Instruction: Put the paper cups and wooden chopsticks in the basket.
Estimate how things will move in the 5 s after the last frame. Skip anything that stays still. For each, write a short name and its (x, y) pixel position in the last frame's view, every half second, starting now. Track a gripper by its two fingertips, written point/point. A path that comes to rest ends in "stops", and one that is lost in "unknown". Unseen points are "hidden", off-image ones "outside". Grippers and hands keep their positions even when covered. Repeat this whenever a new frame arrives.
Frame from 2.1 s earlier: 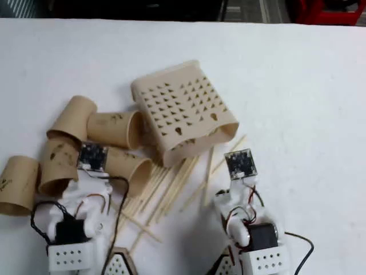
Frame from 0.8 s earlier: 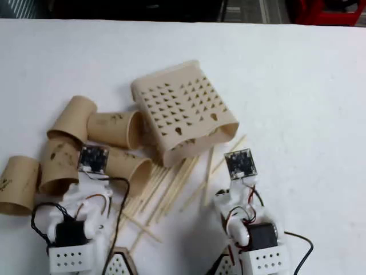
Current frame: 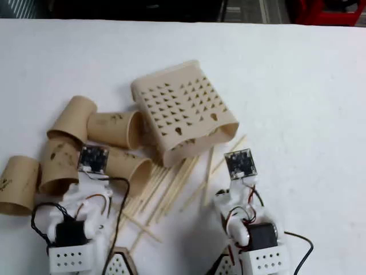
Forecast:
beige plastic basket: (183, 113) (183, 113) (183, 113) (183, 113) (183, 113) (181, 111) (182, 107) (193, 103) (201, 93) (199, 83) (199, 86)
left gripper: (90, 174)/(97, 175) (87, 169)/(94, 170) (80, 156)/(87, 157) (83, 155)/(90, 156) (86, 155)/(93, 156) stops
right gripper: (232, 182)/(239, 180) (225, 182)/(232, 179) (235, 169)/(244, 167) (237, 142)/(255, 137) (227, 135)/(260, 124) (222, 128)/(245, 121) (222, 118)/(235, 115) (229, 105)/(239, 104) (238, 86)/(248, 85) (234, 75)/(244, 74) (235, 86)/(245, 85)

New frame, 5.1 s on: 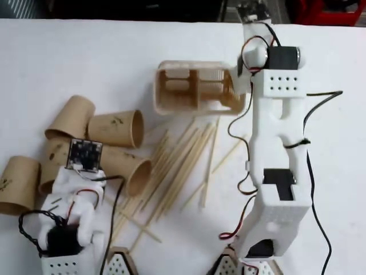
beige plastic basket: (200, 88) (203, 99) (200, 107) (191, 98) (182, 88) (174, 77) (173, 73) (173, 81) (172, 90) (176, 104) (181, 104)
brown paper cup: (123, 170) (123, 170) (123, 170) (123, 170) (123, 170) (123, 170) (123, 170) (123, 170) (123, 170) (121, 173) (116, 181)
wooden chopstick: (166, 121) (166, 121) (166, 121) (166, 121) (166, 121) (166, 121) (166, 121) (166, 121) (167, 122) hidden (176, 128)
right gripper: (236, 89)/(245, 88) (238, 109)/(247, 105) (239, 119)/(248, 116) (229, 99)/(239, 97) (219, 81)/(228, 79) (208, 72)/(218, 71) (205, 72)/(215, 71) (207, 85)/(216, 82) (208, 102)/(218, 99) (214, 121)/(223, 118) (215, 112)/(226, 110)

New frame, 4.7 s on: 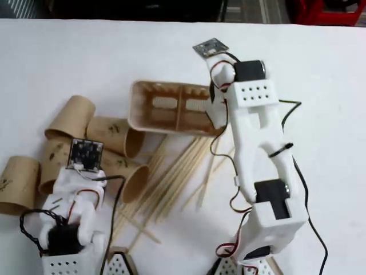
beige plastic basket: (178, 108) (183, 101) (178, 85) stops
brown paper cup: (120, 175) (113, 185) (113, 185) (113, 185) (113, 185) (113, 185) (118, 184) (124, 183) (130, 181) (149, 143) (170, 96)
wooden chopstick: (125, 215) (123, 215) (123, 215) (123, 215) (123, 215) (123, 215) (121, 217) (118, 220) (115, 222) stops
left gripper: (87, 155)/(94, 156) (87, 155)/(94, 156) (87, 155)/(94, 156) (83, 154)/(91, 155) (72, 152)/(80, 153) (79, 160)/(90, 165) (90, 165)/(103, 172) (103, 170)/(117, 179) (116, 174)/(132, 185) (130, 140)/(143, 148) (145, 95)/(153, 100)
right gripper: (216, 127)/(225, 124) (215, 102)/(226, 100) (210, 72)/(231, 70) (207, 70)/(234, 66) (209, 108)/(234, 100) (239, 133)/(261, 130) (246, 143)/(267, 141) (248, 148)/(268, 148) (249, 154)/(269, 155) stops

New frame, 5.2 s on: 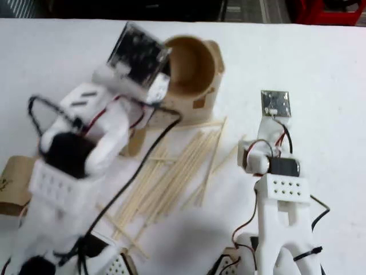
brown paper cup: (186, 68) (205, 51) (206, 58) (202, 61) (198, 64) stops
brown paper cup: (118, 135) (118, 135) (118, 135) (118, 135) (118, 135) (118, 135) (118, 134) (117, 132) (126, 121) (126, 92) (162, 63)
left gripper: (161, 68)/(169, 73) (183, 55)/(192, 60) (178, 68)/(186, 76) (153, 82)/(162, 93) (128, 95)/(138, 110) (117, 110)/(128, 129) (114, 121)/(125, 138) (114, 131)/(125, 141) (112, 127)/(119, 132) (103, 109)/(110, 114) (133, 77)/(141, 82)

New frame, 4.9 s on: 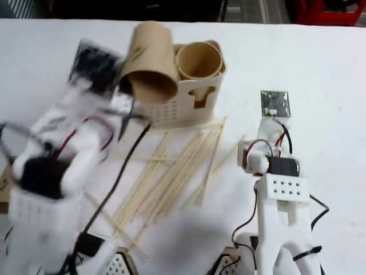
brown paper cup: (150, 63) (200, 62) (205, 61) (204, 56) (200, 59) stops
brown paper cup: hidden (70, 120) (70, 120) (70, 120) (70, 120) hidden (73, 121) (73, 121) (71, 122) (70, 113) (85, 92)
left gripper: (120, 80)/(128, 84) (175, 71)/(182, 76) (180, 66)/(188, 72) (172, 57)/(181, 63) (136, 59)/(146, 69) (86, 78)/(97, 90) (50, 113)/(62, 125) (44, 129)/(55, 142) (51, 131)/(61, 143) (57, 123)/(65, 131) (71, 106)/(78, 111)

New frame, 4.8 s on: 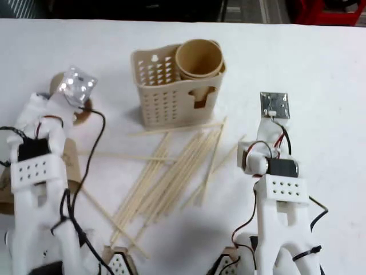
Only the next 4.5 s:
brown paper cup: (70, 99) (107, 81) (148, 64) (183, 56) (201, 60) stops
left gripper: (59, 112)/(67, 117) (87, 98)/(95, 103) (121, 79)/(129, 85) (154, 64)/(162, 69) (176, 65)/(184, 70) (146, 67)/(155, 74) (115, 68)/(126, 78) (90, 84)/(102, 96) (72, 122)/(84, 135) (54, 160)/(66, 174)

